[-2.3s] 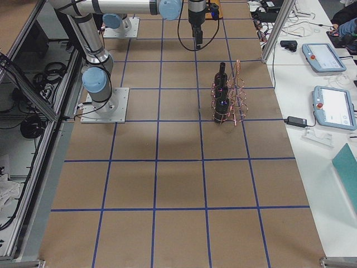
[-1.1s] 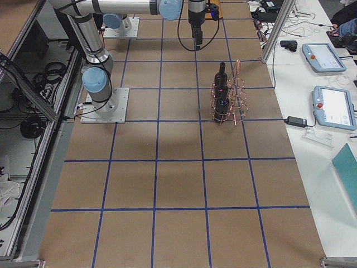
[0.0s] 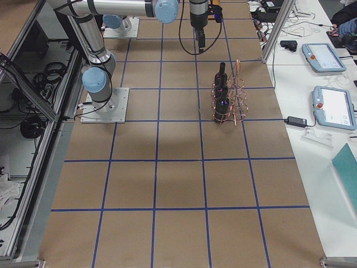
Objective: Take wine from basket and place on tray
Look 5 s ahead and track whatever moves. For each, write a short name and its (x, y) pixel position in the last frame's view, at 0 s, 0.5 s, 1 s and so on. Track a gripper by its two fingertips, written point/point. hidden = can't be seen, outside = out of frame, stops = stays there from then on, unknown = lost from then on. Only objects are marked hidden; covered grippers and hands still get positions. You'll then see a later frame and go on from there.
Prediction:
robot's right gripper: (199, 43)/(202, 54) (210, 57)/(215, 69) (216, 66)/(221, 78) (217, 72)/(222, 83) (219, 77)/(223, 87) (221, 77)/(225, 87) (222, 77)/(225, 87) (223, 79)/(225, 86) (224, 80)/(225, 85) (224, 79)/(226, 83) (224, 76)/(226, 81)

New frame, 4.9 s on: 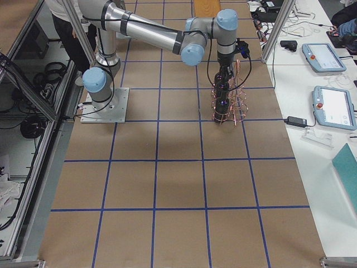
dark wine bottle: (222, 90) (222, 86) (213, 79) (207, 71) (201, 62) (197, 53) (196, 46) (191, 42) (184, 38) (180, 37) (179, 38)
copper wire basket: (230, 97) (229, 97) (221, 98) stops
dark wine bottle: (221, 107) (220, 107) (208, 105) stops
robot's right gripper: (224, 77)/(226, 81) (224, 74)/(226, 78) (218, 67)/(220, 71) (210, 57)/(211, 62) (203, 50)/(204, 54) (201, 36)/(201, 41) (199, 26)/(199, 30) (191, 21)/(190, 24) (184, 22)/(183, 25) (182, 24)/(182, 27) (184, 19)/(182, 27)

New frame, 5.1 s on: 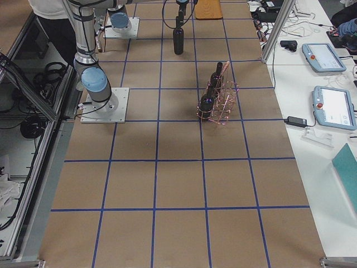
dark wine bottle: (178, 39) (178, 39) (178, 39) (178, 39) (178, 39) (178, 39) (179, 38) (180, 36) (182, 34) (183, 32) hidden
robot's left gripper: outside outside outside outside/(173, 1) (170, 4)/(172, 12) (172, 12)/(175, 19) (174, 15)/(176, 21) (174, 19)/(176, 23) (175, 20)/(176, 22) (179, 13)/(180, 15) outside/(188, 0)
robot's right gripper: (184, 17)/(182, 26) (195, 15)/(192, 25) (205, 25)/(204, 36) (203, 35)/(204, 44) (200, 38)/(203, 48) (201, 39)/(203, 49) stops

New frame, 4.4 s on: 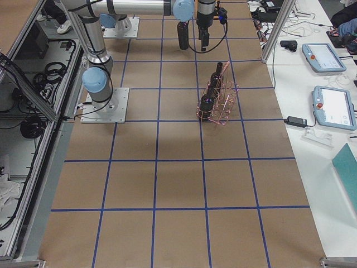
robot's left gripper: (178, 15)/(178, 18) (186, 2)/(186, 4) outside outside outside outside stops

